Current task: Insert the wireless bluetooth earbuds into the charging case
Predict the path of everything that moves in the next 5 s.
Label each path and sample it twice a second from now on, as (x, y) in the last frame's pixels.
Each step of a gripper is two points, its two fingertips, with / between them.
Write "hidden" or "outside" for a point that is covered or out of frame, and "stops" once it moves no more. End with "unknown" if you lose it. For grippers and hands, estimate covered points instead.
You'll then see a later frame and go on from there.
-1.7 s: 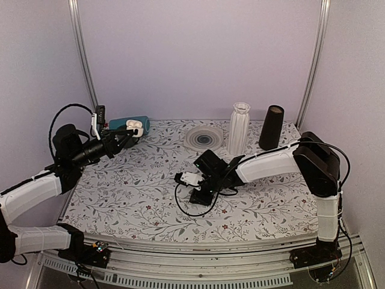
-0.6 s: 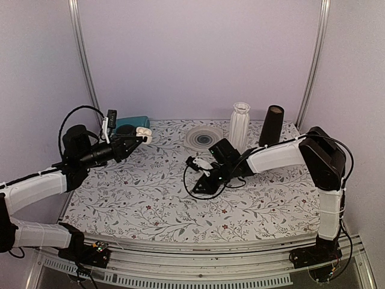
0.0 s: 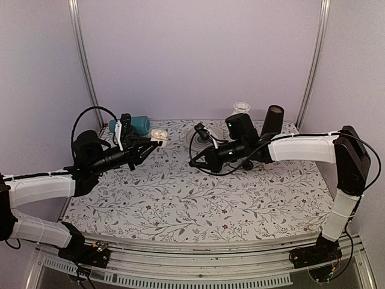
white open earbud charging case: (159, 137) (166, 138) (171, 138) (173, 137) (176, 136) (179, 132) (183, 131) (184, 132) (184, 134) stops
small white earbud: hidden hidden hidden hidden hidden (189, 121) (188, 122) (188, 124) (187, 127) (186, 129) (185, 129)
robot's left gripper: (155, 141)/(157, 143) (160, 139)/(162, 142) (166, 142)/(168, 145) (168, 141)/(170, 145) (171, 140)/(173, 144) (175, 137)/(177, 140) (179, 133)/(179, 137) (182, 139)/(182, 142) (178, 136)/(178, 140) stops
robot's right gripper: (191, 164)/(192, 163) (191, 148)/(192, 147) (192, 136)/(193, 135) (191, 130)/(192, 130) (188, 127)/(189, 127) (188, 119)/(189, 119) (189, 118)/(189, 117) (189, 121)/(188, 120) (190, 125)/(188, 123) (188, 128)/(187, 126) (187, 129)/(185, 127)

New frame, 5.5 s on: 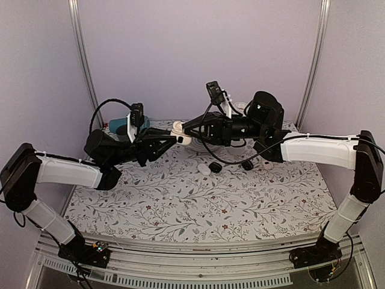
robot's right gripper: (184, 131)/(183, 129) (181, 129)/(181, 128) (177, 129)/(177, 128) (173, 130)/(175, 128) (172, 128)/(176, 126) (174, 127)/(176, 126) (174, 124)/(176, 123) (179, 116)/(182, 115) (181, 115)/(185, 114) (178, 118)/(182, 116) (176, 119)/(180, 116)

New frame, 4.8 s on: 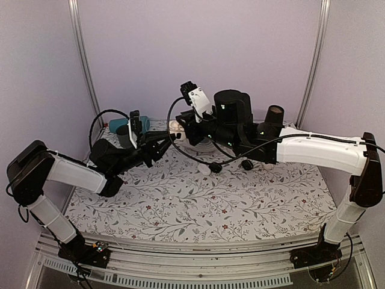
white open earbud charging case: (177, 131) (176, 132) (182, 139) (183, 137) (184, 135) (185, 133) (186, 132) (186, 131) (186, 130) (186, 129) hidden
robot's left gripper: (174, 133)/(175, 136) (174, 136)/(175, 138) (180, 143)/(181, 146) (180, 141)/(181, 144) (181, 136)/(182, 139) (183, 136)/(184, 139) (184, 135)/(185, 138) (184, 134)/(184, 137) (184, 132)/(184, 134) stops
robot's right gripper: (177, 118)/(181, 116) (174, 121)/(178, 118) (178, 127)/(181, 124) (184, 123)/(188, 120) (186, 122)/(189, 119) (186, 120)/(189, 117) (186, 120)/(189, 116) (187, 119)/(190, 115) (186, 118)/(190, 115) (185, 119)/(189, 114) (177, 122)/(185, 115)

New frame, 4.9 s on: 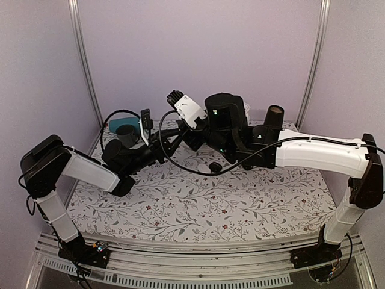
white open earbud charging case: hidden hidden hidden hidden hidden hidden (191, 128) (189, 123) (188, 116) (188, 111) (189, 110)
small white earbud: hidden hidden hidden hidden hidden hidden (194, 125) (193, 120) (192, 112) (192, 108) (192, 107)
robot's left gripper: (184, 130)/(185, 132) (184, 129)/(185, 130) (186, 129)/(187, 130) (185, 127)/(186, 128) (185, 128)/(186, 128) (186, 128)/(186, 129) (186, 130)/(187, 131) (184, 127)/(184, 128) (183, 119)/(183, 120) (183, 115)/(183, 116) (184, 114)/(184, 115)
robot's right gripper: (177, 123)/(184, 116) (177, 119)/(186, 111) (174, 119)/(185, 111) (175, 119)/(188, 111) (170, 116)/(188, 106) (166, 114)/(190, 100) (184, 101)/(205, 94) (204, 120)/(212, 115) (199, 121)/(202, 118) (196, 121)/(197, 120) (195, 116)/(196, 114)

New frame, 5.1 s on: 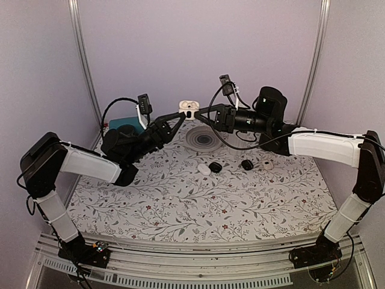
white open earbud charging case: (189, 110) (189, 110) (187, 112) (187, 113) (187, 114) (186, 116) (186, 116) (186, 116) (186, 116) (185, 119) (183, 127)
small white earbud: (192, 107) (192, 106) (191, 108) (191, 109) (191, 111) (190, 112) (190, 113) (189, 113) (190, 112) (188, 116) (186, 123)
robot's left gripper: (185, 114)/(185, 115) (185, 114)/(185, 116) (185, 119)/(184, 122) (177, 118)/(175, 127) (177, 121)/(176, 131) (178, 118)/(179, 125) (183, 119)/(182, 125) (185, 122)/(184, 126) (185, 121)/(185, 124) (185, 125)/(185, 128) (181, 134)/(182, 137)
robot's right gripper: (195, 115)/(195, 114) (194, 115)/(195, 114) (194, 116)/(194, 115) (193, 117)/(194, 116) (194, 119)/(194, 118) (193, 120)/(194, 119) (193, 121)/(193, 119) (193, 121)/(193, 120) (193, 120)/(193, 119) (193, 122)/(193, 120) (198, 124)/(203, 121)

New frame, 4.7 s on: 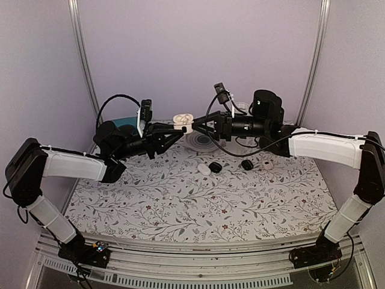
white open earbud charging case: (183, 123) (184, 129) (187, 132) (189, 134) (189, 135) stops
small white earbud: (186, 120) (187, 125) (190, 129) (192, 130) (192, 131) stops
robot's left gripper: (183, 130)/(183, 133) (183, 134)/(184, 138) (186, 138)/(188, 142) (188, 139)/(190, 143) (188, 140)/(190, 144) stops
robot's right gripper: (193, 126)/(195, 122) (198, 124)/(204, 121) (201, 121)/(206, 119) (195, 132)/(208, 127) (192, 136)/(206, 130) (192, 138)/(205, 131) (193, 137)/(206, 131) (192, 137)/(205, 131) (197, 132)/(210, 126) (199, 132)/(213, 126) (200, 134)/(214, 127)

